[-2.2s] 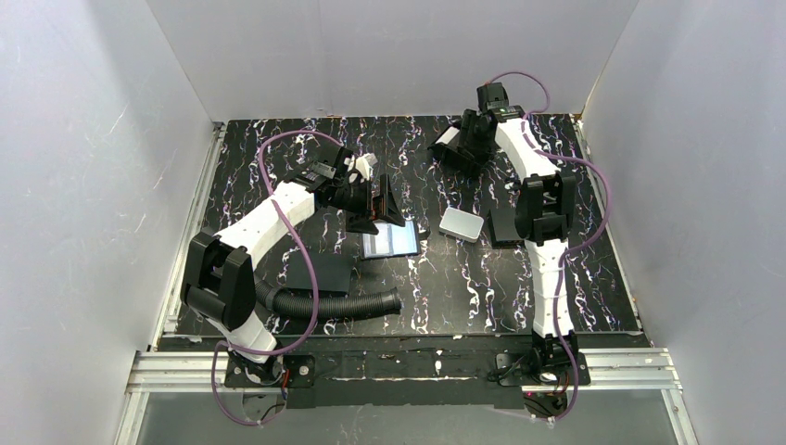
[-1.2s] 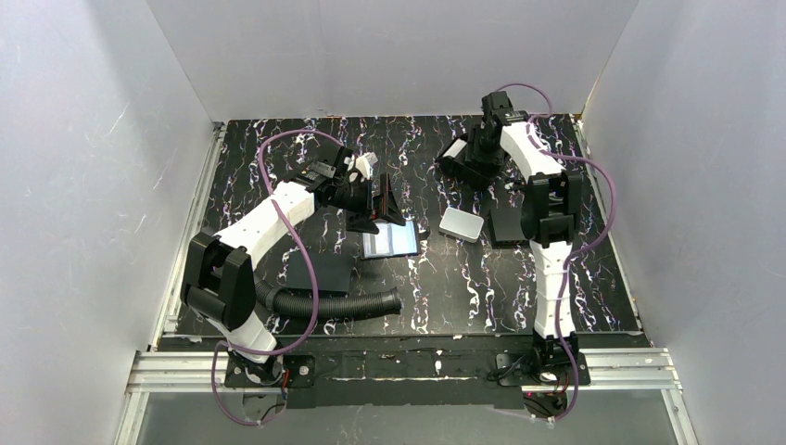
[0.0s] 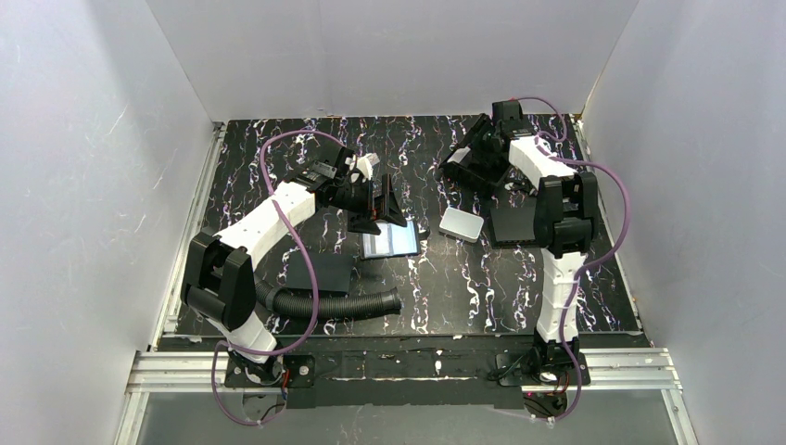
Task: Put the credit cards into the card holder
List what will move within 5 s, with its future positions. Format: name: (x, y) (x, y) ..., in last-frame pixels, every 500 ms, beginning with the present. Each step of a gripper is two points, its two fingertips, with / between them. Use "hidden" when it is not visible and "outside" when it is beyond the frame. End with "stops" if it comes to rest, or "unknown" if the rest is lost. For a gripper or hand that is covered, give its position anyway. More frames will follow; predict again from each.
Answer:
white credit card with dark stripe: (458, 155) (457, 154) (456, 152) (457, 152) (458, 151) (458, 151) (454, 149) (447, 146) stops
robot's left gripper: (383, 231)/(406, 225) (383, 231)/(406, 225) (383, 231)/(406, 225) (383, 230)/(406, 225) (383, 230)/(406, 225) (384, 231)/(407, 226) (385, 231)/(407, 226) (385, 231)/(407, 226) (384, 230)/(407, 225) (395, 162)/(414, 151) (415, 146)/(430, 133)
robot's right gripper: (457, 146)/(471, 159) (455, 148)/(467, 160) (459, 150)/(465, 157) (459, 150)/(464, 156) (462, 151)/(464, 154) (467, 152)/(468, 154) (465, 146)/(467, 148) (460, 136)/(461, 138) (458, 138)/(460, 140) (457, 142)/(465, 148) (461, 137)/(470, 144)

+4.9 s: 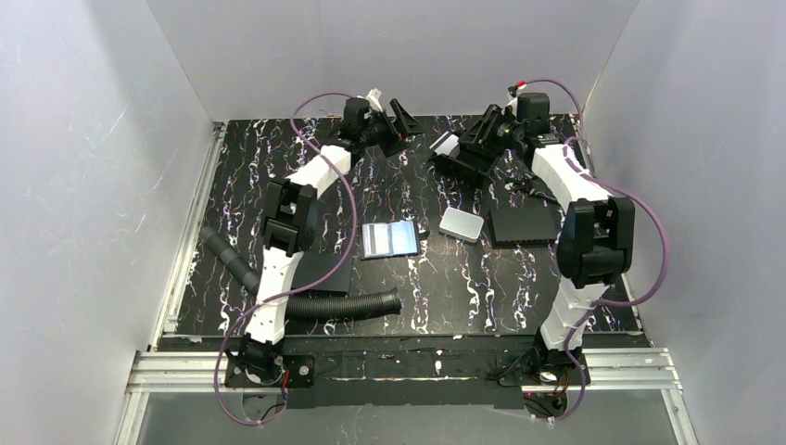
robot's left gripper: (412, 143)/(427, 130) (425, 149)/(434, 138) (429, 144)/(434, 136) (433, 141)/(438, 132) (431, 148)/(438, 138) (423, 148)/(435, 135) (415, 161)/(423, 140) (425, 164)/(428, 144) stops

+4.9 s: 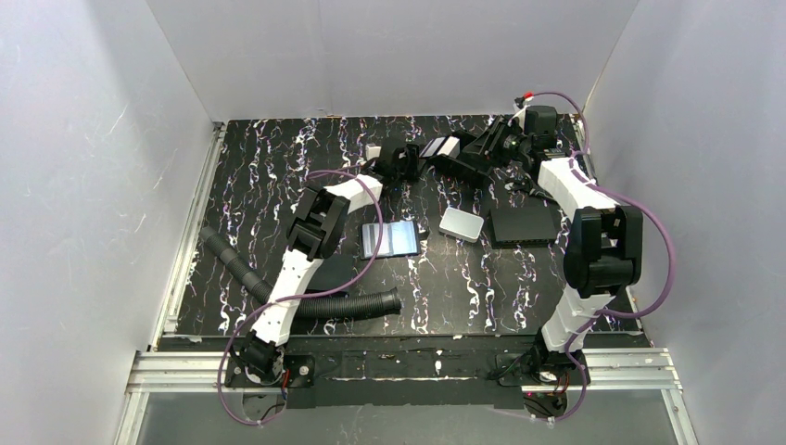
white credit card with dark stripe: (434, 148) (435, 148) (433, 146) (429, 147) (399, 142) (391, 161) (387, 184) (384, 210) (390, 260) (393, 267) (406, 250)
robot's left gripper: (425, 159)/(426, 145) (426, 159)/(428, 147) (428, 156)/(429, 152) (424, 153)/(424, 153) (393, 145)/(393, 145) (379, 119)/(379, 119) (368, 194)/(368, 194) (374, 209)/(374, 209) (382, 258)/(382, 258) (386, 262)/(386, 262) (354, 239)/(372, 233)
robot's right gripper: (466, 148)/(474, 154) (467, 145)/(476, 151) (472, 143)/(480, 150) (476, 138)/(485, 143) (473, 147)/(482, 153) (428, 166)/(443, 171) (387, 202)/(393, 213) (395, 209)/(407, 209) (403, 249)/(405, 246) (396, 264)/(396, 263) (415, 241)/(415, 241)

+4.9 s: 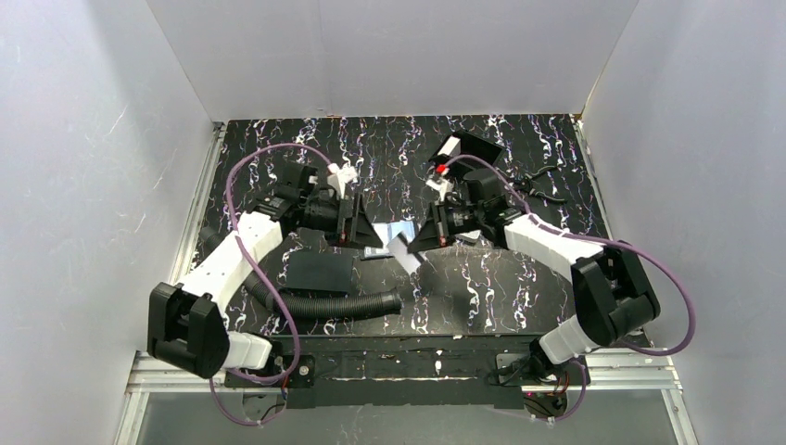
white credit card with dark stripe: (407, 253) (403, 242) (400, 238) (400, 239) (399, 239) (399, 237) (403, 236) (404, 239) stops
robot's left gripper: (367, 245)/(381, 245) (352, 244)/(370, 237) (361, 239)/(371, 235) (361, 239)/(370, 236) (362, 240)/(369, 237) (364, 240)/(370, 238) (363, 240)/(379, 234) (363, 240)/(378, 235) (364, 230)/(380, 225) (380, 237)/(388, 234) (374, 238)/(379, 236)
robot's right gripper: (408, 249)/(408, 249) (406, 240)/(406, 240) (402, 233)/(402, 233) (404, 238)/(404, 238) (402, 238)/(402, 238) (400, 232)/(400, 232) (409, 233)/(409, 233) (407, 237)/(407, 237) stops

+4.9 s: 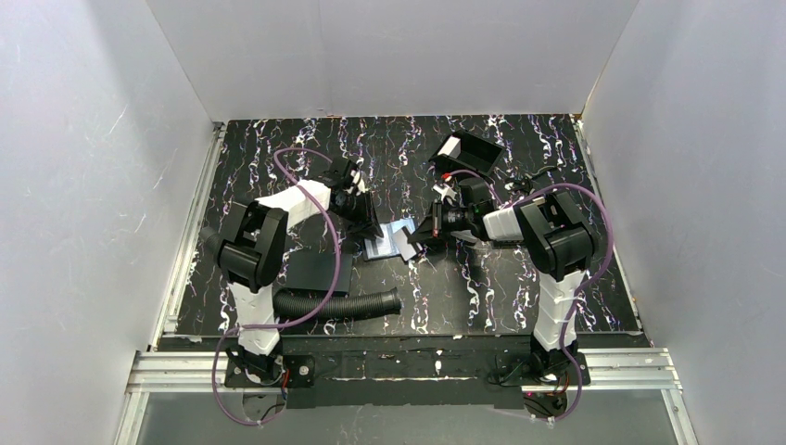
white credit card with dark stripe: (407, 243) (403, 244) (400, 245) (402, 245) (402, 244) (397, 241) (392, 238) (389, 236) stops
robot's left gripper: (375, 238)/(380, 236) (374, 238)/(377, 237) (375, 239)/(377, 238) (375, 239)/(377, 238) (375, 239)/(377, 238) (375, 239)/(377, 238) (375, 239)/(377, 239) (375, 239)/(377, 238) (351, 237)/(360, 233) (359, 242)/(362, 241) (362, 244)/(363, 243)
robot's right gripper: (409, 240)/(409, 240) (402, 242)/(402, 242) (402, 242)/(402, 242) (407, 243)/(407, 243) (405, 242)/(405, 242) (401, 238)/(401, 238) (395, 234)/(395, 234) (395, 234)/(395, 234) (393, 233)/(393, 233) stops

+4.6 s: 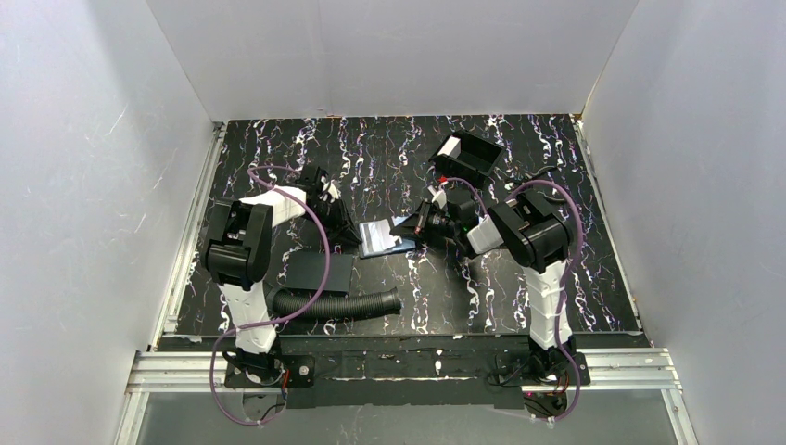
robot's right gripper: (391, 232)/(391, 232) (386, 232)/(386, 232) (383, 233)/(383, 233) (381, 233)/(381, 233) (382, 230)/(386, 232) (384, 225)/(390, 226) (385, 227)/(386, 227) (382, 228)/(383, 228) (378, 225)/(379, 225) (376, 227)/(381, 228) (390, 182)/(413, 182)

